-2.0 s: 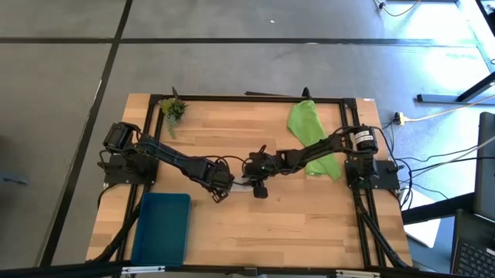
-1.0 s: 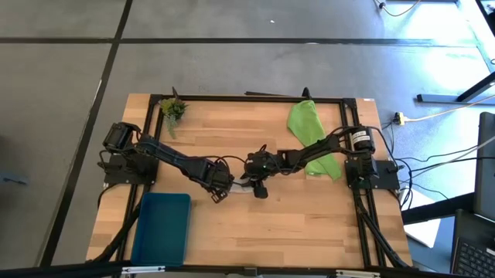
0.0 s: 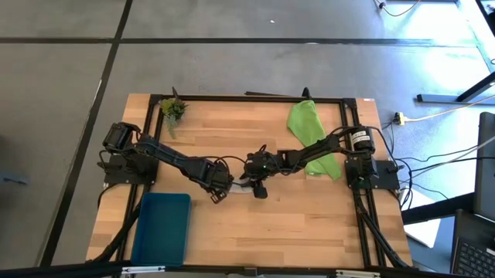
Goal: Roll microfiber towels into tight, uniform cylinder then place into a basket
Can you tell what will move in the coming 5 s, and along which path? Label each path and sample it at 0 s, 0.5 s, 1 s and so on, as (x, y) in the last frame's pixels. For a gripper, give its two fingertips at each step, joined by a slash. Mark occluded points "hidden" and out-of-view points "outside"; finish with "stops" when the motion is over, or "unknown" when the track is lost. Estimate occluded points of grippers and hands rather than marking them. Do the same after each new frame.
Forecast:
robot's left gripper: (211, 186)/(211, 186) (207, 182)/(212, 189) (203, 178)/(212, 190) (205, 171)/(214, 188) (220, 172)/(224, 192) (225, 177)/(227, 196) (225, 179)/(227, 198) (225, 179)/(227, 198) (225, 179)/(227, 197) (225, 181)/(228, 193) (226, 187)/(226, 189)

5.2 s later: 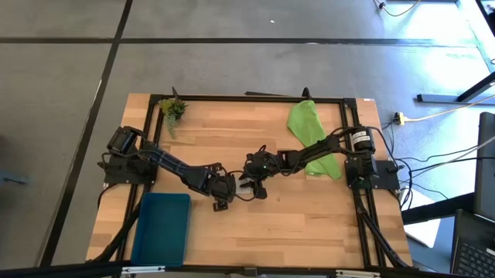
grey microfiber towel: (234, 187) (234, 187) (234, 187) (234, 187) (228, 185) (213, 181) (195, 180) (178, 201) (172, 205) (169, 206) (167, 205)
robot's left gripper: (226, 187)/(226, 189) (226, 188)/(226, 190) (226, 188)/(226, 190) (226, 188)/(226, 190) (221, 186)/(222, 188) (214, 181)/(214, 183) (191, 181)/(191, 183) (173, 201)/(173, 203) (169, 206)/(169, 208) (160, 205)/(161, 207) (165, 204)/(165, 206)
robot's right gripper: (240, 186)/(239, 179) (240, 187)/(239, 180) (241, 188)/(239, 182) (240, 188)/(239, 179) (250, 188)/(248, 177) (256, 189)/(255, 177) (257, 193)/(255, 180) (254, 194)/(252, 181) stops

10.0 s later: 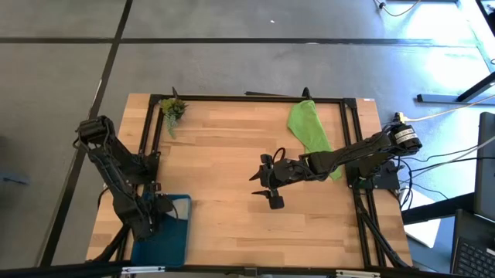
robot's left gripper: (167, 205)/(168, 212) (167, 202)/(168, 217) (167, 200)/(169, 220) (166, 199)/(167, 219) (167, 193)/(169, 214) (188, 183)/(193, 205) (210, 165)/(215, 186) (220, 163)/(223, 185) stops
robot's right gripper: (252, 193)/(249, 181) (252, 193)/(249, 181) (252, 193)/(249, 181) (252, 193)/(249, 181) (252, 193)/(249, 181) (252, 193)/(249, 181) (252, 193)/(249, 181) (251, 193)/(249, 181) (270, 181)/(273, 170) (313, 169)/(323, 163) (324, 166)/(334, 162)

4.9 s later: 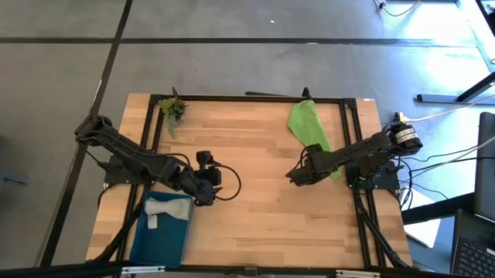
robot's right gripper: (321, 166)/(331, 161) (331, 172)/(341, 167) (324, 173)/(334, 169) (327, 174)/(334, 171) (329, 180)/(336, 177) (330, 180)/(336, 177) (333, 178)/(333, 178) (313, 175)/(313, 175) (308, 173)/(309, 173) (318, 180)/(321, 177) (325, 181)/(331, 177)

